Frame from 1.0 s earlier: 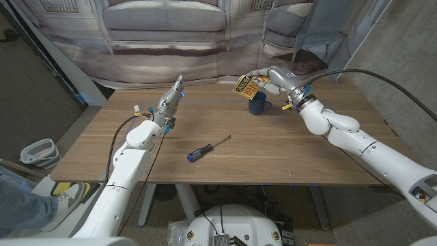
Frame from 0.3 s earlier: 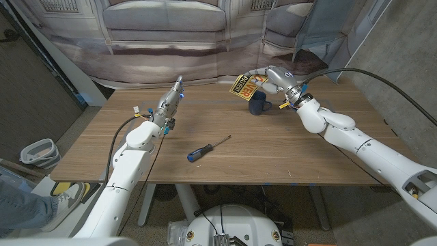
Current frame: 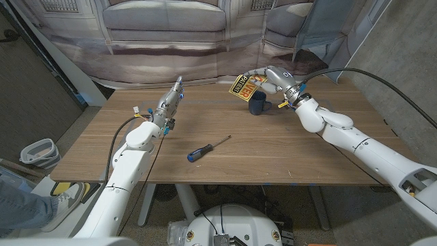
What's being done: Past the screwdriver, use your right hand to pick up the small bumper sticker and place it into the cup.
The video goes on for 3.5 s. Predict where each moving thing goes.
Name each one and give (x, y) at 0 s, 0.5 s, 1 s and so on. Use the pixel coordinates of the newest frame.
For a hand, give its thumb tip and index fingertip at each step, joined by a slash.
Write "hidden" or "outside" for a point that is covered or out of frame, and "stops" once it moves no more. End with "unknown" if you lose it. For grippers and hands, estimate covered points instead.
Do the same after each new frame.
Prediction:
yellow bumper sticker: (248, 85) (249, 85) (250, 85) (251, 86) (251, 88) (252, 89) stops
right robot hand: (251, 80)/(243, 75) (253, 80)/(245, 75) (254, 81)/(247, 75) (255, 81)/(248, 75) (255, 82)/(249, 76) (256, 84)/(250, 77) (257, 85)/(252, 78) (259, 85)/(254, 79)

